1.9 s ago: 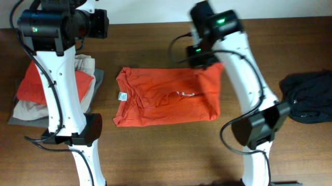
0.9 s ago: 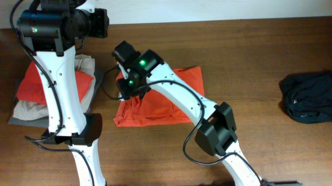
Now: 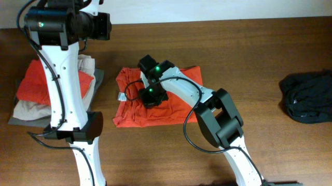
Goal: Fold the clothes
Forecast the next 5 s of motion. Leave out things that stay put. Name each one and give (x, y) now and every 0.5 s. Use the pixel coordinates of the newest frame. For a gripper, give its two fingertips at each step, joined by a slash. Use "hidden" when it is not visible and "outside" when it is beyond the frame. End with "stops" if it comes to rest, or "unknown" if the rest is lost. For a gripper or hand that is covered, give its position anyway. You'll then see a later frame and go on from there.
orange-red T-shirt: (160, 97) (160, 97) (160, 97) (162, 97) (175, 95) (187, 94) (192, 94) (192, 94) (192, 94) (190, 95) (188, 97)
robot's left gripper: (99, 28)/(113, 29) (106, 41)/(119, 41) (119, 74)/(130, 71) (125, 85)/(135, 83) (120, 66)/(132, 65) (118, 63)/(130, 62) (131, 82)/(146, 78) (148, 92)/(163, 89) (155, 93)/(167, 89) (168, 97)/(173, 95) (161, 100)/(161, 100)
robot's right gripper: (146, 106)/(147, 106) (189, 81)/(195, 81) (197, 81)/(210, 82) (203, 80)/(206, 80) (192, 94)/(192, 95) (220, 92)/(220, 92) (216, 73)/(238, 78) (221, 70)/(245, 75) (222, 74)/(244, 78) (223, 74)/(244, 78) (229, 76)/(251, 80)

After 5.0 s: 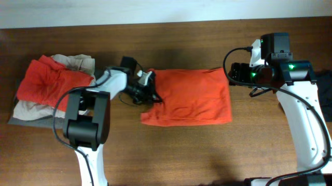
orange-red T-shirt: (188, 97) (190, 97) (192, 98) (186, 96) (184, 96) (182, 96) (186, 98) (198, 98) (212, 97) (212, 97) (209, 96)
robot's left gripper: (161, 100)/(161, 100) (152, 84)/(153, 84) (172, 91)/(173, 92) (131, 80)/(153, 84) (129, 77)/(152, 80) (129, 48)/(156, 52) (128, 50)/(155, 55) (127, 50)/(155, 55) (127, 50)/(155, 55) (127, 51)/(154, 55) (123, 46)/(151, 49)
robot's right gripper: (229, 76)/(251, 80) (230, 77)/(253, 81) (233, 78)/(256, 84) (232, 81)/(255, 89) (219, 87)/(236, 96) (209, 92)/(220, 100) (216, 102)/(216, 103) (260, 91)/(260, 91) (226, 73)/(227, 73) (194, 91)/(195, 91) (193, 96)/(200, 95)

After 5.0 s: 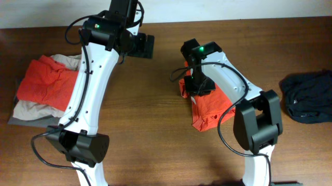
orange-red T-shirt: (209, 96) (209, 95) (208, 97) (208, 100) (209, 100) (209, 100) (211, 103) stops
robot's left gripper: (123, 46)/(151, 49) (171, 45)/(177, 48) (191, 80)/(192, 80) (180, 76)/(181, 77) (177, 58)/(178, 58) (194, 85)/(194, 85) (189, 103)/(189, 103) (181, 102)/(181, 102) (127, 57)/(130, 58) (134, 85)/(145, 84) (167, 112)/(182, 102)
robot's right gripper: (193, 96)/(200, 95) (233, 82)/(233, 82) (211, 114)/(211, 114) (213, 119)/(213, 119) (224, 89)/(224, 90) (213, 75)/(213, 75) (213, 78)/(213, 78) (211, 75)/(213, 78) (237, 59)/(248, 63) (243, 60)/(258, 65) (241, 63)/(261, 69)

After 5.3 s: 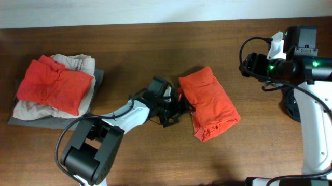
orange-red T-shirt: (209, 103) (209, 103) (210, 103) (210, 102) (208, 102) (204, 103) (203, 103) (200, 102) (201, 102) (202, 102) (197, 95)
robot's left gripper: (178, 120)/(194, 110) (191, 114)/(206, 105) (196, 111)/(205, 107) (204, 107)/(204, 107) (192, 110)/(193, 110) (192, 109)/(193, 109) (192, 109)/(193, 109) (179, 108)/(186, 103) (191, 113)/(201, 108) (195, 108)/(196, 108) (194, 105)/(195, 105)
robot's right gripper: (240, 67)/(258, 74) (240, 68)/(258, 74) (241, 68)/(258, 75) (241, 70)/(258, 76) (243, 72)/(260, 78) (230, 96)/(230, 96) (210, 100)/(210, 100) (207, 100)/(207, 100) (207, 101)/(207, 101) (207, 102)/(207, 102) (233, 89)/(233, 89)

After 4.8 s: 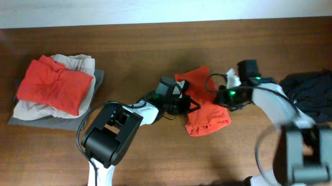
orange-red T-shirt: (203, 102) (188, 85) (91, 35) (64, 67) (58, 76) (57, 79) (57, 79) (61, 86) stops
robot's left gripper: (198, 107)/(199, 107) (185, 83)/(186, 83) (95, 40)/(96, 40) (47, 58)/(48, 57) (54, 80)/(57, 78) (32, 85)/(40, 79) (43, 74)/(43, 74) (53, 86)/(53, 86) (31, 72)/(31, 72) (44, 86)/(44, 86) (66, 67)/(68, 67)
robot's right gripper: (214, 102)/(214, 102) (244, 86)/(244, 86) (244, 87)/(244, 87) stops

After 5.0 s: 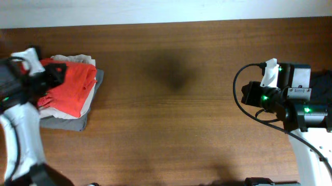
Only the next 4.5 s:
robot's left gripper: (66, 67)/(68, 67) (83, 85)/(85, 84) (54, 76)/(68, 78) (39, 87)/(81, 97) (42, 84)/(81, 94) (44, 81)/(80, 89) stops
robot's right gripper: (243, 89)/(243, 89) (243, 89)/(243, 89) (252, 77)/(254, 77) (246, 99)/(279, 89) (241, 110)/(271, 102) (253, 109)/(289, 103) (239, 131)/(269, 125) (228, 136)/(254, 130) stops

